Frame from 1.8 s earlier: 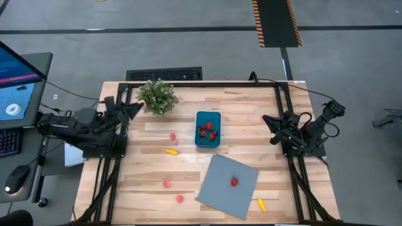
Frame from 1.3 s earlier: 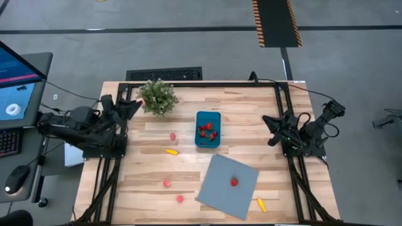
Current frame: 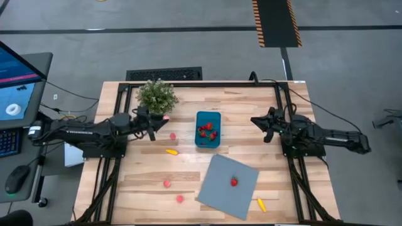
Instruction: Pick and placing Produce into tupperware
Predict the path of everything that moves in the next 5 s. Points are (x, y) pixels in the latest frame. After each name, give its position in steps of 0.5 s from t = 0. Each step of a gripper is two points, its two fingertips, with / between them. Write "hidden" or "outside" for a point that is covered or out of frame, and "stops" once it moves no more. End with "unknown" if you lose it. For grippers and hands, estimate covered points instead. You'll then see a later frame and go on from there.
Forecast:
pink round fruit: (166, 118) (183, 121) (200, 124) (208, 131) (210, 139) (210, 143) stops
robot's left gripper: (168, 116)/(169, 119) (185, 119)/(185, 123) (201, 123)/(201, 127) (207, 130)/(208, 134) (211, 130)/(211, 137) (211, 124)/(210, 130) (195, 113)/(194, 120) (172, 116)/(170, 124) (160, 127)/(157, 135) (157, 141)/(153, 148) (157, 142)/(153, 149)
robot's right gripper: (251, 120)/(251, 119) (249, 121)/(249, 120) (249, 121)/(249, 120) (249, 121)/(249, 120) (249, 124)/(249, 122) (249, 124)/(249, 122) (248, 132)/(248, 131) (242, 140)/(242, 139) (237, 162)/(236, 159) (238, 173)/(235, 165) (241, 181)/(238, 174)

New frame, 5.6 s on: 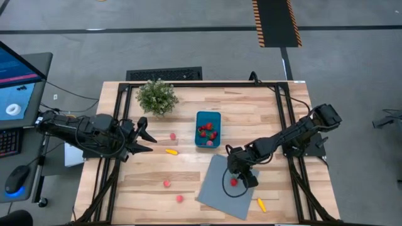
robot's left gripper: (157, 142)/(153, 149) (157, 142)/(153, 149) (157, 142)/(153, 150) (157, 142)/(153, 149) (155, 135)/(152, 143) (148, 130)/(145, 138) stops
robot's right gripper: (238, 179)/(236, 172) (237, 180)/(235, 175) (237, 180)/(235, 176) (239, 180)/(238, 180) (231, 172)/(230, 172) (231, 165)/(231, 163) (233, 178)/(232, 170) (233, 179)/(232, 173) (233, 179)/(232, 173) (233, 178)/(233, 176) (231, 177)/(231, 177)

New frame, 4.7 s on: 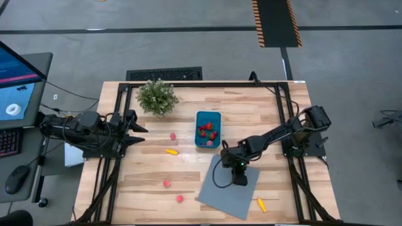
red strawberry: hidden (225, 159) (228, 150) (248, 151) (274, 156) (256, 126) (227, 105) (212, 121) (204, 129) (203, 129) (200, 141)
robot's left gripper: (148, 132)/(146, 139) (149, 130)/(146, 138) (137, 118)/(136, 125) (137, 114)/(136, 122) (137, 112)/(137, 118) (138, 110)/(138, 117) (139, 111)/(139, 118) (140, 113)/(141, 119) stops
robot's right gripper: (234, 179)/(234, 178) (227, 170)/(227, 169) (225, 144)/(225, 143) (249, 145)/(249, 145) (283, 156)/(282, 156) (261, 119)/(261, 119) (229, 102)/(229, 102) (212, 116)/(212, 116) (206, 125)/(206, 125) (203, 125)/(203, 124) (203, 137)/(202, 131)

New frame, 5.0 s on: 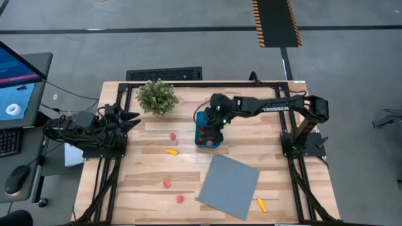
robot's left gripper: (141, 114)/(141, 120) (141, 116)/(142, 121) (145, 117)/(146, 122) (157, 122)/(158, 128) (166, 125)/(167, 131) (175, 134)/(175, 141) (174, 137)/(174, 144) (174, 140)/(173, 147) stops
robot's right gripper: (203, 137)/(202, 131) (210, 140)/(208, 135) (237, 144)/(235, 139) (252, 166)/(250, 162) (265, 190)/(265, 188) (259, 203)/(261, 201) (262, 205)/(262, 205) (261, 206)/(264, 205) (260, 207)/(264, 206) (259, 207)/(264, 204) (258, 205)/(261, 202)

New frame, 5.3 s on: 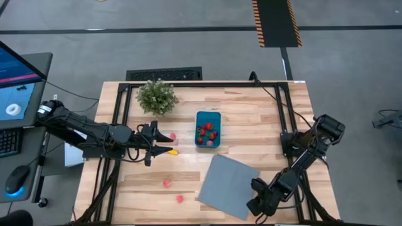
yellow corn cob: hidden (243, 176) (243, 159) (266, 157) (277, 139) (257, 107) (230, 99) (223, 102) (221, 106) (216, 115) (211, 124)
robot's left gripper: (174, 142)/(173, 149) (169, 133)/(169, 140) (156, 119)/(156, 126) (151, 118)/(151, 124) (150, 117)/(151, 123) (150, 115)/(151, 121) (151, 117)/(152, 123) (151, 117)/(152, 123) (151, 117)/(152, 123) (151, 118)/(152, 124) (152, 122)/(153, 127)
robot's right gripper: (259, 206)/(260, 204) (245, 186)/(246, 185) (241, 158)/(241, 157) (260, 157)/(258, 155) (295, 143)/(292, 141) (255, 99)/(254, 98) (223, 105)/(223, 103) (222, 100)/(223, 99) (217, 104)/(218, 102) (214, 117)/(215, 116) (211, 124)/(211, 123)

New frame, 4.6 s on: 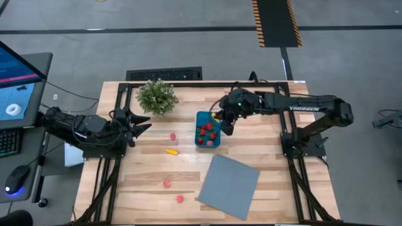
yellow corn cob: (215, 117) (210, 126) (204, 134) (203, 138) stops
robot's left gripper: (151, 118)/(152, 124) (151, 123)/(153, 128) (151, 123)/(153, 129) (152, 125)/(153, 130) (152, 124)/(153, 130) (157, 131)/(159, 138) (168, 144)/(169, 151) (173, 147)/(173, 153) (173, 149)/(174, 155) (173, 148)/(173, 153) (174, 154)/(174, 154)
robot's right gripper: (215, 118)/(215, 117) (210, 127)/(210, 126) (203, 129)/(205, 125) (204, 129)/(205, 121) (210, 138)/(209, 130) (216, 153)/(213, 145) (220, 164)/(216, 156) (223, 171)/(218, 163) stops

